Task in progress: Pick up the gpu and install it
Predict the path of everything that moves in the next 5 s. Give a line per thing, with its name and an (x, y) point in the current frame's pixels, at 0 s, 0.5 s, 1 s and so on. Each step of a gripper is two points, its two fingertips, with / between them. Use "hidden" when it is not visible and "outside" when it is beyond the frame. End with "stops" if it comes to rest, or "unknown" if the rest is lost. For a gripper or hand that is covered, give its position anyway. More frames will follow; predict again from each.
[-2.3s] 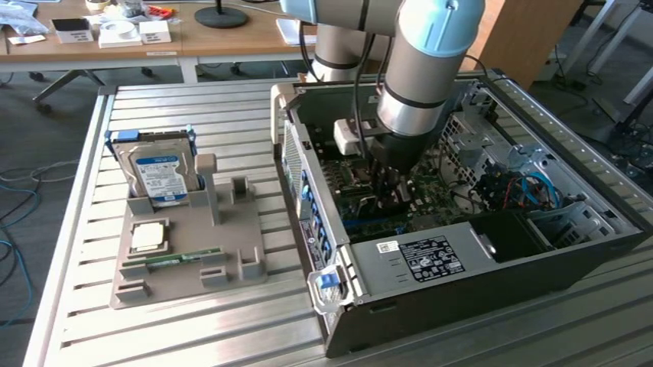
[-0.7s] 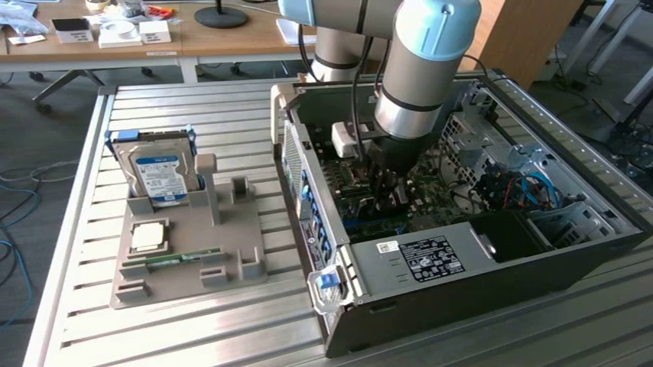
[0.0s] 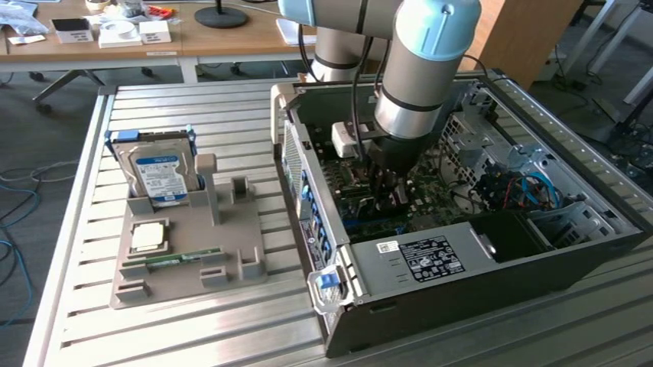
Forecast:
gripper: (373, 202)/(377, 210) (373, 202)/(377, 210) (371, 197)/(379, 214) (371, 196)/(380, 216) (371, 195)/(380, 215) (372, 193)/(381, 213) (372, 191)/(381, 212) (373, 188)/(382, 208) (374, 183)/(384, 204) (376, 178)/(386, 198) (378, 172)/(388, 192)

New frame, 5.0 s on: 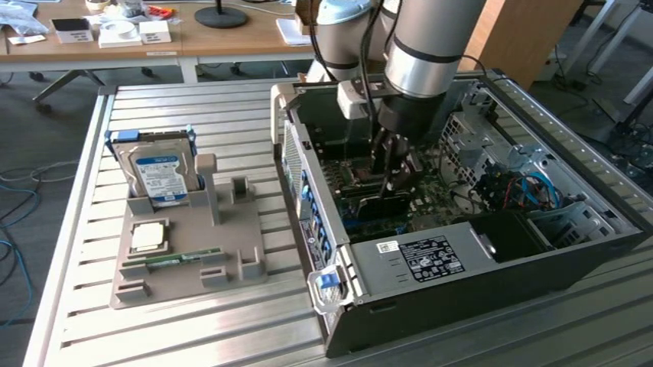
gripper: (378, 172)/(388, 192) (379, 166)/(390, 186) (381, 161)/(391, 181) (382, 158)/(392, 179) (382, 158)/(392, 179) (382, 158)/(392, 179) (382, 159)/(392, 179) (386, 169)/(387, 169) stops

